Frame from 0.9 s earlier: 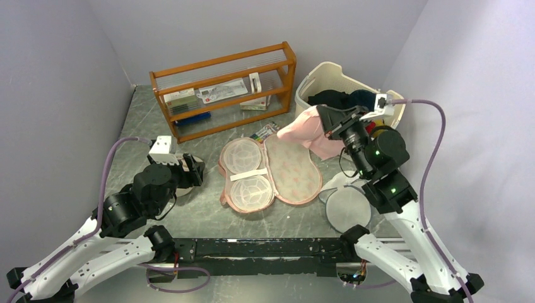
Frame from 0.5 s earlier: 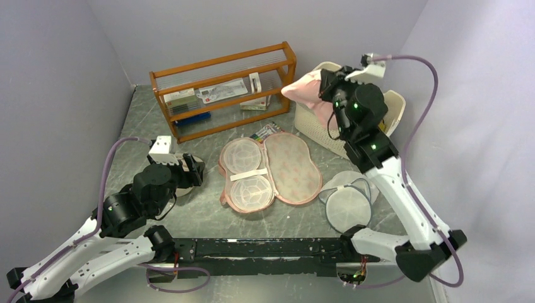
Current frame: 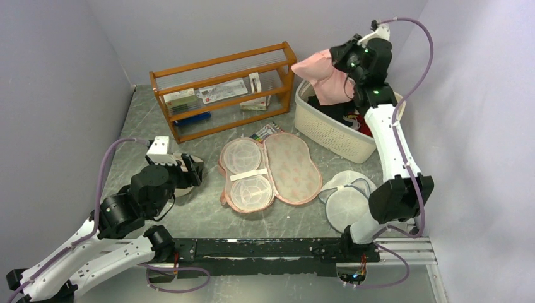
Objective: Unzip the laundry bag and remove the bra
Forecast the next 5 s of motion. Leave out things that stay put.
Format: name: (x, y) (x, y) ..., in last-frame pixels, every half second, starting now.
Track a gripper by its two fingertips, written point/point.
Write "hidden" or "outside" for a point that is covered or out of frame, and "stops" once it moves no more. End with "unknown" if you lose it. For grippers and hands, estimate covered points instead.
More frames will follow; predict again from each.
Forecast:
pink bra: (324, 77) (331, 94) (326, 94) (342, 102) (347, 104) stops
robot's left gripper: (181, 162)/(202, 162) (183, 162)/(204, 162) (183, 161)/(204, 162) (186, 162)/(207, 163) (187, 162)/(208, 164) (187, 162)/(208, 164) (191, 162)/(212, 165) stops
robot's right gripper: (332, 49)/(333, 50) (335, 77)/(336, 77) (331, 70)/(332, 70) (372, 96)/(373, 96) (380, 103)/(384, 104) (365, 111)/(370, 113) (324, 99)/(337, 100) (288, 157)/(306, 154) (309, 164)/(322, 166) (308, 167)/(319, 169) (312, 169)/(313, 169)

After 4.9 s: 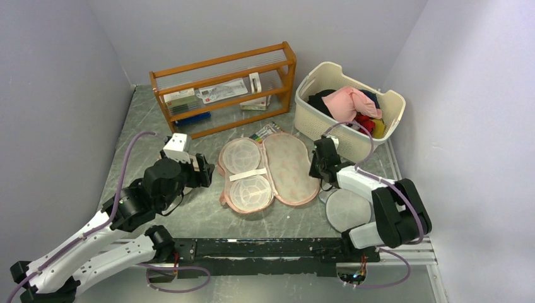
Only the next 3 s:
peach patterned mesh laundry bag: (269, 172) (269, 171) (273, 166) (259, 173) stops
robot's left gripper: (192, 162)/(213, 165) (192, 162)/(213, 165) (193, 162)/(213, 165) (192, 162)/(213, 165) (193, 161)/(213, 165) (198, 162)/(219, 166) (208, 141)/(230, 146)
robot's right gripper: (312, 170)/(313, 170) (311, 159)/(312, 159) (313, 145)/(313, 145) (244, 181)/(247, 180) (234, 181)/(245, 177) (272, 163)/(292, 159) (326, 112)/(354, 113)

